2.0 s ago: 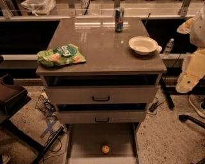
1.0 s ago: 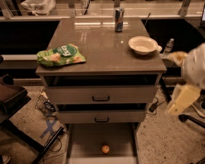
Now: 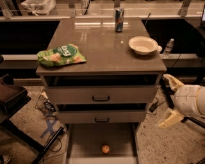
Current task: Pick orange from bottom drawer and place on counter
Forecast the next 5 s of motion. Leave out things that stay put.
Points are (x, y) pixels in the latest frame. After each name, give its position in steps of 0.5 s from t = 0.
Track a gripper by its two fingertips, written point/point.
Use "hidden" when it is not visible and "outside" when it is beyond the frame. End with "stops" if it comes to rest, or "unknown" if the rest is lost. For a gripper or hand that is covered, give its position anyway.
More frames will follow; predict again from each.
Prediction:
robot gripper: (164, 75)/(159, 126) (157, 84)/(148, 130) (150, 92)/(138, 134) (143, 100)/(129, 137) (139, 107)/(127, 141) (137, 111)/(125, 144) (133, 114)/(122, 146) (125, 120)/(115, 150) (120, 124)/(112, 152) (117, 126)/(110, 154) (114, 128)/(108, 156)

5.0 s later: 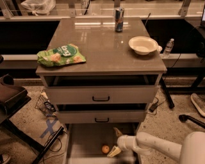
orange: (105, 149) (105, 149) (105, 149) (105, 149) (105, 149) (105, 149) (105, 149) (105, 148) (106, 144) (108, 139) (109, 137)
robot gripper: (114, 128)/(108, 156) (109, 131)/(105, 159) (107, 133)/(103, 161) (107, 134)/(103, 162) (105, 138)/(102, 159) (101, 143)/(100, 154) (100, 145)/(100, 152) (100, 144)/(99, 152) (101, 140)/(100, 147) (102, 135)/(101, 142) (103, 132)/(102, 140)

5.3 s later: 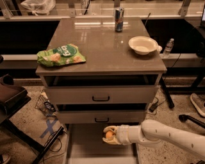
orange: (110, 135) (114, 131) (124, 119) (133, 103) (137, 93) (133, 77) (128, 60) (122, 44) (109, 32) (107, 32) (99, 31)
robot gripper: (104, 131)/(103, 139) (107, 126)/(106, 133) (116, 114)/(115, 121) (125, 98)/(124, 105) (129, 86)/(127, 93) (126, 71)/(123, 77) (121, 54)/(118, 59) (117, 36)/(113, 41) (103, 24)/(100, 28) (101, 23)/(98, 28) (94, 23)/(91, 27)

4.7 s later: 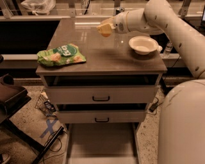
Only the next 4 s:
orange: (106, 31) (96, 31) (88, 30) (83, 30) (81, 31) (82, 35) (82, 36) stops
robot gripper: (101, 23)/(97, 28) (91, 24)/(88, 27) (83, 23)/(80, 26) (77, 23)/(74, 26) (75, 24)/(72, 27) (76, 28)/(72, 32) (76, 29)/(72, 33) (76, 28)/(72, 35) (77, 27)/(71, 36)

